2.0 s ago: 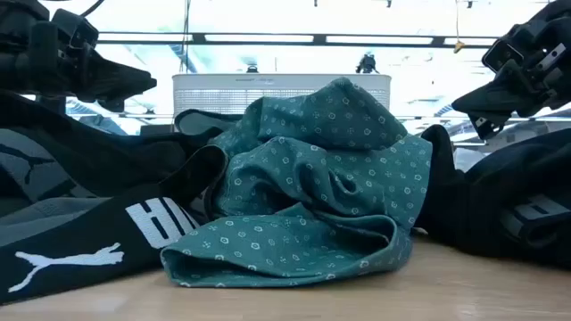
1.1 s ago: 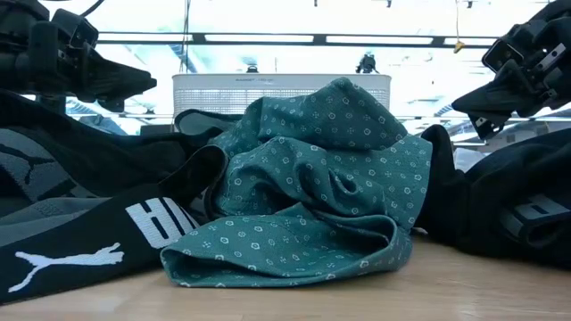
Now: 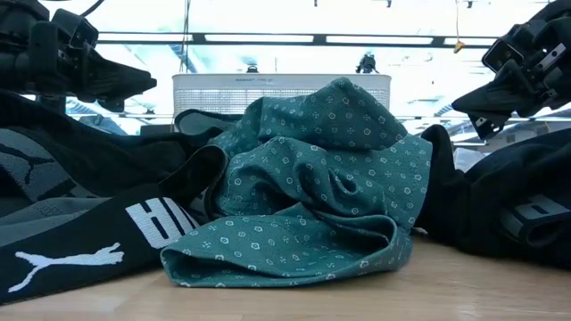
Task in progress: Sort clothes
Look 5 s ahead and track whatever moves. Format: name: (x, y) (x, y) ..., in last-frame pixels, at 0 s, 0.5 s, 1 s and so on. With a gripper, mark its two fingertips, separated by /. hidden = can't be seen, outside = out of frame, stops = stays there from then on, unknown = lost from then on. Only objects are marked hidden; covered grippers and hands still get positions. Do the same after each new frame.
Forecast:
robot's left gripper: (155, 83)/(149, 77) (155, 83)/(149, 78) (155, 83)/(149, 77) (155, 83)/(149, 77) (155, 83)/(149, 77) (155, 82)/(149, 77) (156, 77)/(151, 69) (154, 81)/(150, 71) (160, 71)/(157, 61) (165, 47)/(161, 34) (200, 19)/(193, 2)

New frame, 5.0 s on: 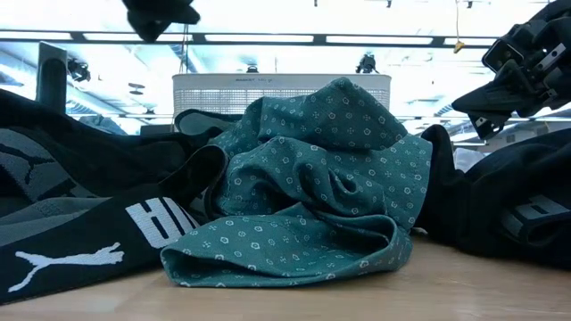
green patterned boxer shorts: (302, 185) (302, 185) (302, 185) (302, 185) (302, 185) (312, 188) (327, 183) (331, 159) (328, 123) (306, 107) (323, 96)
black boxer briefs: (498, 202) (498, 202) (498, 202) (498, 202) (498, 202) (499, 202) (502, 202) (502, 202) (496, 202) (488, 202) (485, 202)
robot's left gripper: (200, 19)/(193, 2) (235, 49)/(233, 30) (248, 73)/(247, 57) (281, 111)/(280, 103) (298, 171)/(296, 170) (307, 224)/(308, 227) (339, 152)/(339, 152) (334, 56)/(334, 56) outside outside outside
robot's right gripper: (454, 107)/(452, 109) (454, 107)/(452, 108) (454, 107)/(452, 108) (453, 103)/(451, 105) (452, 100)/(450, 102) (451, 99)/(450, 101) stops

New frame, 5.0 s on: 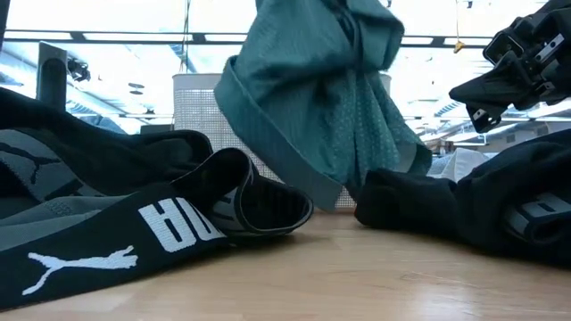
green patterned boxer shorts: (323, 96) (287, 59) (272, 39) (248, 34) (262, 62) (272, 85) (262, 91) hidden hidden hidden hidden
robot's left gripper: outside outside outside outside outside outside (265, 59)/(266, 59) (270, 86)/(277, 86) (278, 81)/(285, 78) (297, 47)/(303, 40) (310, 10)/outside

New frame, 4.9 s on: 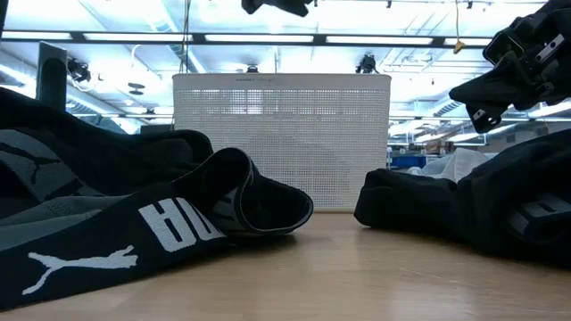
black boxer briefs: (485, 202) (485, 202) (485, 202) (485, 202) (485, 205) (479, 200) (433, 175) (344, 140) (299, 84) (275, 35) (256, 66)
robot's left gripper: (306, 12)/(310, 1) (339, 54)/(342, 42) (362, 128)/(362, 125) (394, 138)/(397, 136) (397, 207)/(402, 210) (371, 201)/(371, 201) (362, 76)/(362, 76) (317, 6)/(317, 6) outside outside outside
robot's right gripper: (451, 96)/(449, 98) (451, 96)/(449, 98) (451, 96)/(449, 98) (450, 95)/(449, 97) (449, 90)/(447, 92) (448, 86)/(447, 88) (448, 86)/(447, 88) (447, 84)/(446, 86) stops

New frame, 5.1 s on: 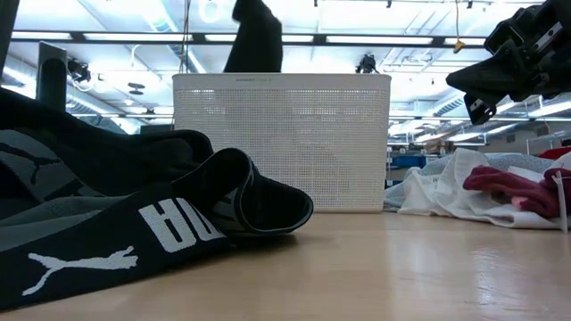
robot's left gripper: outside (257, 40)/(257, 40) (248, 92)/(250, 91) (255, 72)/(260, 67) (254, 47)/(256, 38) (217, 17)/(215, 5) (178, 50)/(173, 36) (164, 77)/(156, 65) (168, 63)/(158, 53) (164, 73)/(154, 64) (166, 61)/(155, 52)
robot's right gripper: (447, 81)/(446, 83) (447, 81)/(446, 82) (447, 80)/(445, 82) (447, 80)/(445, 82) (447, 79)/(445, 81) (446, 78)/(445, 80) (446, 78)/(445, 80) (446, 77)/(445, 79) (451, 74)/(451, 75) (451, 39)/(451, 39) (546, 84)/(546, 85)

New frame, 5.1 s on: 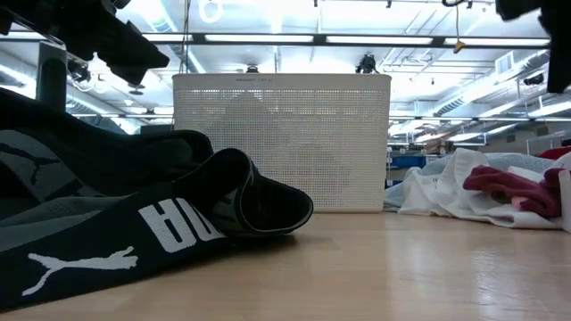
maroon sock: (512, 189) (513, 191) (513, 192) (514, 193) (450, 101) (387, 29) (336, 45) (319, 82) hidden hidden hidden
robot's right gripper: (555, 96)/(556, 97) (508, 154)/(522, 156) (502, 198)/(518, 198) (504, 194)/(505, 194) (451, 72)/(452, 73) outside (336, 28)/(336, 29) (314, 74)/(318, 77) (331, 52)/(338, 59) (390, 32)/(395, 42) (493, 82)/(499, 92)

